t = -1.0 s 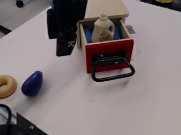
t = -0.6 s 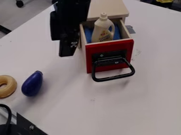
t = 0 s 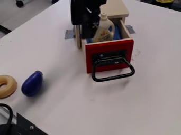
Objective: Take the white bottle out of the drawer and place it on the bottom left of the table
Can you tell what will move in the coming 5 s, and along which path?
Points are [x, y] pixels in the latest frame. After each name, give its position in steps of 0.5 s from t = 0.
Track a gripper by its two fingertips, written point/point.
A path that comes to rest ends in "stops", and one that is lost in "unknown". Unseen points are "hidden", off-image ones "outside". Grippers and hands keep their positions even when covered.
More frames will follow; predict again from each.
white detergent bottle: [103, 32] [103, 32] [103, 32] [103, 32] [103, 32] [102, 33] [102, 35] [97, 24] [82, 16] [64, 20] [47, 28]
black robot gripper: [87, 37]/[77, 24] [97, 30]/[86, 19] [100, 26]/[90, 15] [101, 27]/[92, 17] [102, 28]/[93, 18] [102, 30]/[94, 21] [101, 32]/[95, 26] [95, 19]/[87, 12] [77, 10]/[69, 3] [58, 14]/[50, 7] [40, 22]/[33, 15]

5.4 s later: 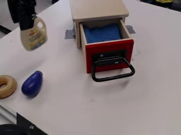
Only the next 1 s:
white detergent bottle: [33, 33] [28, 47] [26, 57]
black robot gripper: [27, 28]/[20, 21] [23, 43]/[16, 36] [21, 54]/[13, 47]

